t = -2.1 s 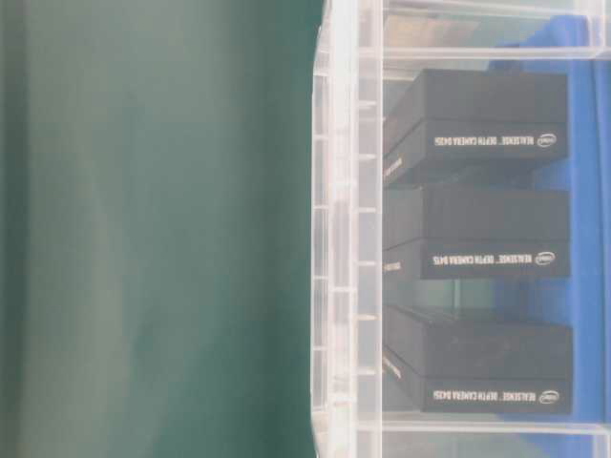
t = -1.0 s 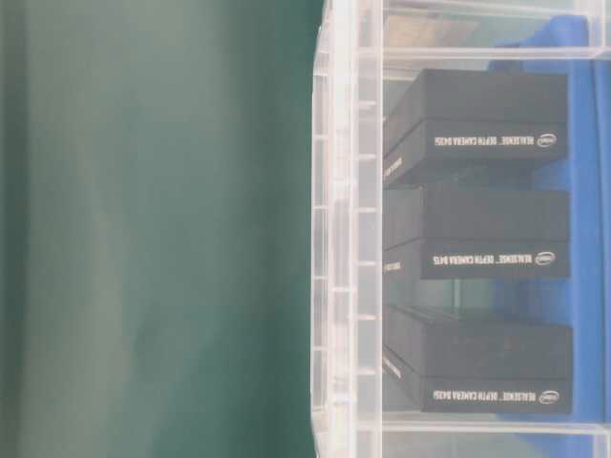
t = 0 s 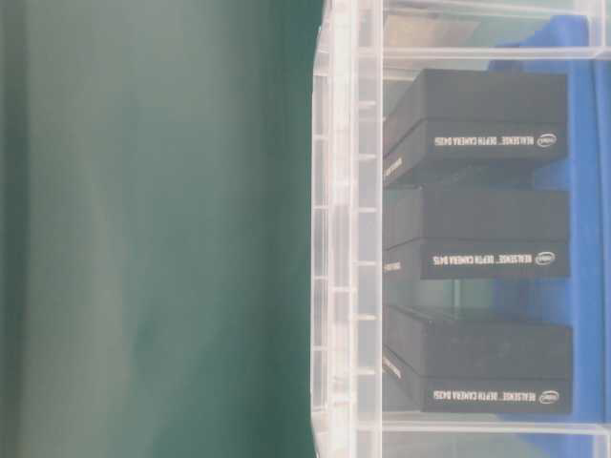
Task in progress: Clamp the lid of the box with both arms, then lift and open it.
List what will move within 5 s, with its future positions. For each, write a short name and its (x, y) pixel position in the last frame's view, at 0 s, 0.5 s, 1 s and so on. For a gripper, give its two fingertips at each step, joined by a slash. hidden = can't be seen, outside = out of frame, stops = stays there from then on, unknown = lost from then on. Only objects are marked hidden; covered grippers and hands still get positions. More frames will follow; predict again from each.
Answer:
clear plastic box lid: (334, 239) (334, 239) (334, 239) (334, 239) (334, 239) (334, 238) (334, 238) (332, 238) (308, 236) (287, 235) (276, 234)
right gripper: outside outside outside outside outside outside (334, 6)/(368, 6) (332, 6)/(366, 6) (309, 10)/(347, 7) outside outside

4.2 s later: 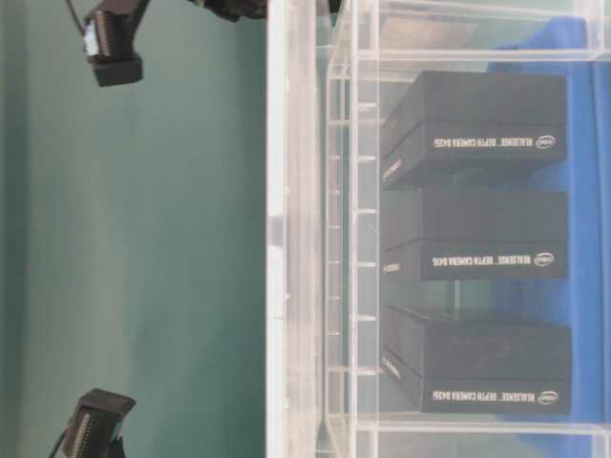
clear plastic box lid: (293, 236) (283, 234) (272, 233) (261, 232) (254, 231) (246, 230) (296, 229) (431, 229) (567, 208) (606, 181) hidden

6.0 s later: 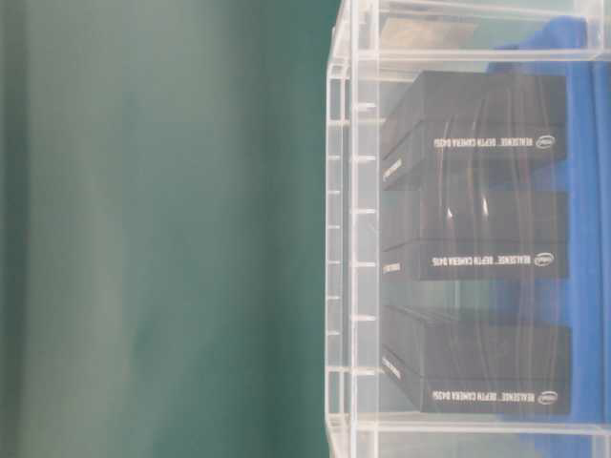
left gripper: outside outside outside outside (32, 400)/(48, 409) (47, 408)/(63, 417) (72, 422)/(87, 428) (96, 435)/(111, 440) (108, 442)/(123, 445) (114, 444)/(128, 448) outside
right gripper: outside outside outside outside (66, 65)/(80, 55) (88, 58)/(102, 49) (123, 47)/(136, 40) (158, 36)/(171, 30) (171, 31)/(183, 26) (170, 30)/(183, 25) (165, 30)/(179, 26)

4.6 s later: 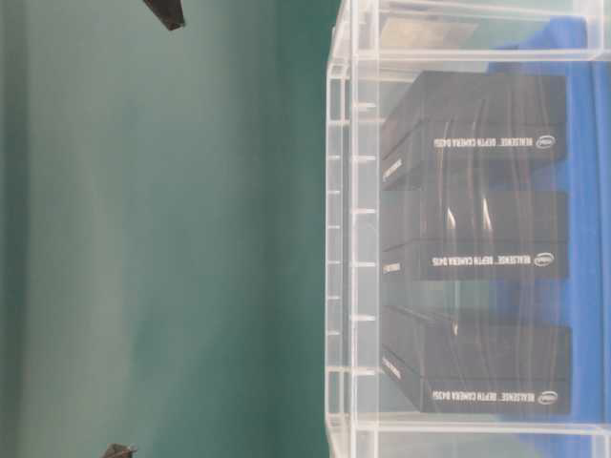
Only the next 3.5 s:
right gripper: (170, 30)/(183, 25) (164, 30)/(178, 26) (158, 31)/(172, 27) stops

